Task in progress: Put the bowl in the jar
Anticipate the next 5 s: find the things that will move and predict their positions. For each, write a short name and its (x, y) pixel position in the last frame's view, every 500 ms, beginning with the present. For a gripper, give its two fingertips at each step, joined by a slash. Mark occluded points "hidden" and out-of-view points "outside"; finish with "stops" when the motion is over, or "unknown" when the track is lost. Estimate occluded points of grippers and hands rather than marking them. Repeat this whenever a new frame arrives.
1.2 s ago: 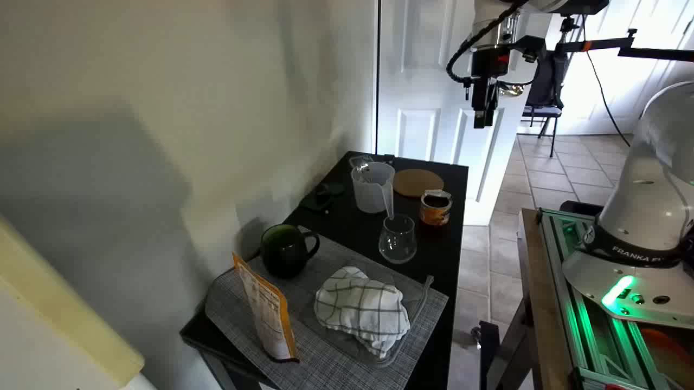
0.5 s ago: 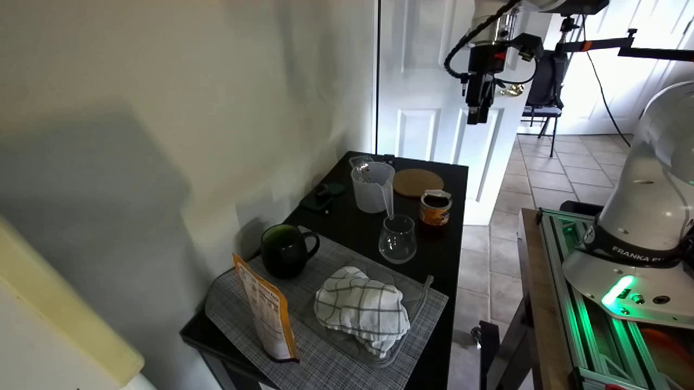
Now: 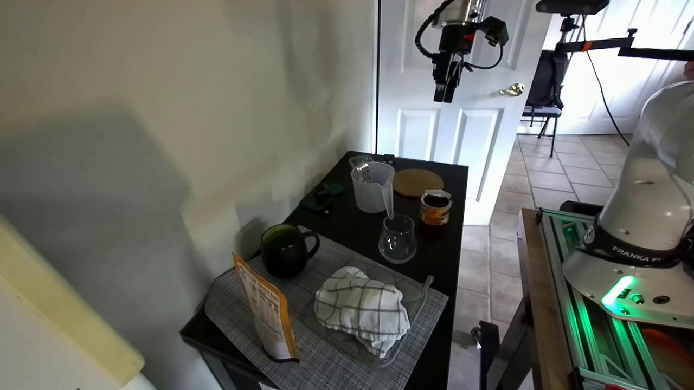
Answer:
gripper: (447, 103)/(439, 103) (454, 87)/(457, 87) (446, 82)/(452, 84) (413, 86)/(428, 91) (380, 125)/(399, 129) (379, 132)/(398, 135) (375, 139)/(386, 145) (366, 150)/(374, 157) (358, 162)/(364, 168) (360, 170)/(361, 172) (356, 165)/(356, 166)

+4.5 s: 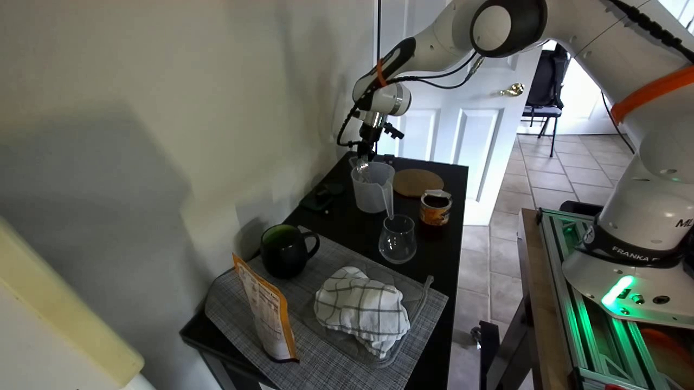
small clear plastic bowl: (361, 161) (365, 159) (369, 157) (393, 141) (401, 135) (403, 136) (395, 150) (385, 160) (380, 163) (378, 173) (376, 178)
gripper: (359, 169)/(361, 172) (356, 166)/(356, 166) (366, 161)/(367, 162) (396, 147)/(397, 148) (413, 131)/(415, 131) (419, 137)/(422, 137) (409, 151)/(412, 151) (399, 160)/(401, 160) (394, 161)/(396, 161) (385, 161)/(402, 158) (379, 154)/(409, 151)

